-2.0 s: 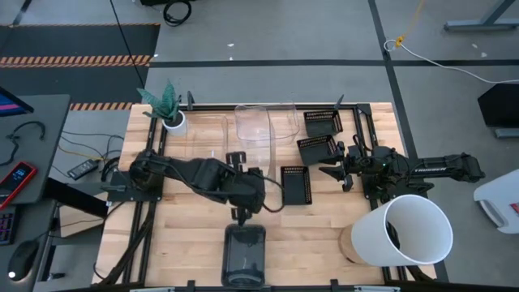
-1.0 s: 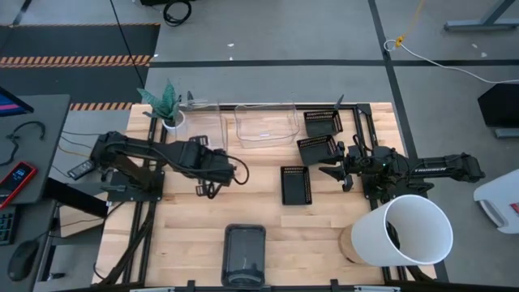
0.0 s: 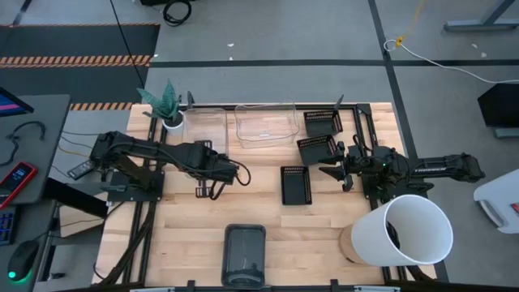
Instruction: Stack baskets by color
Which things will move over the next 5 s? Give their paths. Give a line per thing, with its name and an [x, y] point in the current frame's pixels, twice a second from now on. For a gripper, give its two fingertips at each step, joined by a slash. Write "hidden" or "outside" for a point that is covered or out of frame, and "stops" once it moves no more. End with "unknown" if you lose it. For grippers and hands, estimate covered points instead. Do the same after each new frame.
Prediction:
clear plastic container: [206, 140] [208, 144] [210, 148] stops
robot's left gripper: [210, 169]/[210, 170] [214, 172]/[214, 173] [213, 169]/[214, 175] [220, 153]/[221, 161] [238, 140]/[237, 146] [250, 133]/[251, 139] [246, 136]/[247, 145] [246, 138]/[245, 148] stops

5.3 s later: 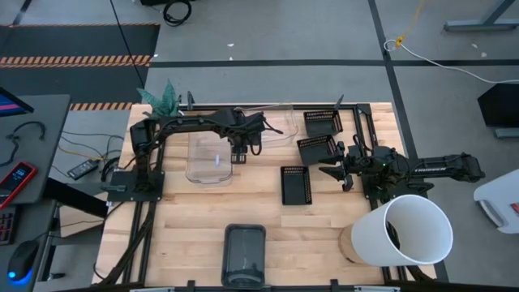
clear plastic container: [264, 126] [264, 123] [265, 116] [256, 125] [247, 133] [238, 142] [227, 140] [208, 137] [199, 136] [200, 139] [199, 147]
robot's left gripper: [245, 143]/[244, 149] [245, 146]/[245, 147] [251, 142]/[251, 142] [261, 136]/[261, 136] [252, 169]/[252, 169] [233, 188]/[233, 188] [233, 181]/[233, 182] [215, 174]/[215, 174] [222, 167]/[223, 167] [225, 170]/[225, 170] [223, 179]/[223, 179]

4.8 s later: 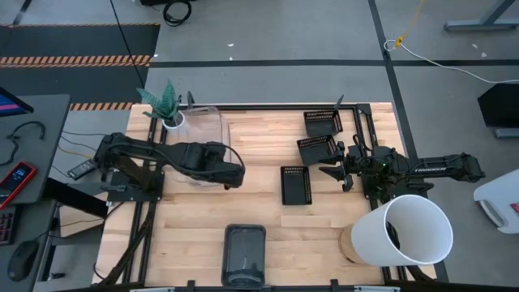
clear plastic container: [208, 153] [204, 162] [203, 166] stops
clear plastic container: [208, 155] [204, 163] [203, 167] stops
clear plastic container: [199, 141] [200, 155] [201, 162] [202, 166] stops
robot's left gripper: [224, 173]/[225, 173] [222, 183]/[222, 183] [220, 187]/[221, 188] [221, 182]/[227, 185] [253, 162]/[259, 166] [252, 177]/[254, 184] [232, 176]/[232, 178] [225, 175]/[225, 176] [220, 175]/[220, 176] [203, 168]/[203, 168] [198, 170]/[198, 170]

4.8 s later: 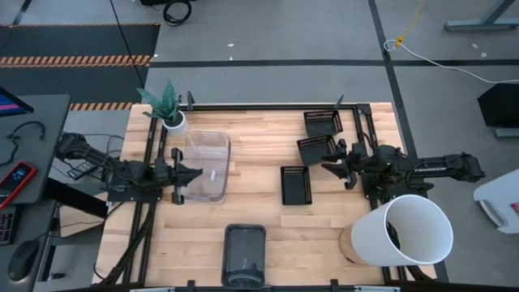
robot's right gripper: [321, 165]/[319, 157] [320, 166]/[318, 158] [319, 179]/[316, 173] [306, 177]/[306, 170] [293, 181]/[293, 174] [287, 199]/[287, 190] [285, 211]/[284, 202] [291, 213]/[289, 200] [293, 208]/[292, 199] [294, 207]/[293, 205] [286, 203]/[286, 203]

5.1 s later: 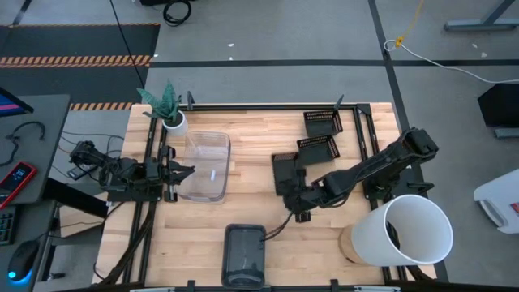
black slotted basket: [288, 174] [322, 144] [316, 143] [315, 147] [315, 151] [318, 151] [321, 154] [321, 157] [322, 158] stops
black slotted basket: [317, 150] [317, 150] [317, 150] [318, 151] [318, 151] [320, 152] [322, 156] [323, 159] stops
robot's right gripper: [287, 195]/[287, 195] [308, 159]/[308, 158] [303, 153]/[303, 153] [297, 160]/[299, 159] [300, 167]/[302, 165] [309, 170]/[311, 168] [323, 178]/[324, 175] [329, 179]/[330, 175] [332, 181]/[333, 175] [324, 178]/[324, 173] [330, 174]/[330, 173]

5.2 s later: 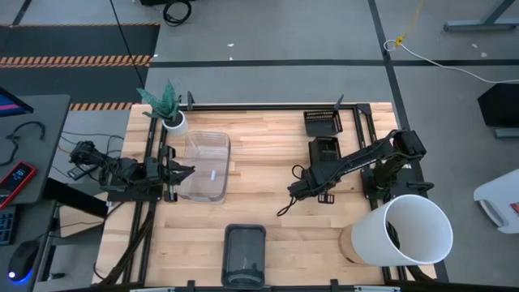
black slotted basket: [326, 156] [331, 157] [333, 157] [335, 157] [335, 158] [335, 159] [340, 161] [339, 162] [336, 162] [327, 166] [311, 176]
black slotted basket: [325, 159] [326, 159] [326, 159] [327, 160] [328, 161] [329, 162] [333, 163] [335, 164] [334, 163] [327, 167] [311, 177]
robot's right gripper: [329, 176]/[330, 175] [330, 175]/[330, 175] [333, 174]/[333, 173] [333, 177]/[333, 176] [335, 177]/[335, 177] [336, 177]/[336, 176] [340, 178]/[340, 178] [339, 181]/[339, 177] [332, 173]/[332, 169] [316, 176]/[316, 173] [301, 197]/[300, 196]

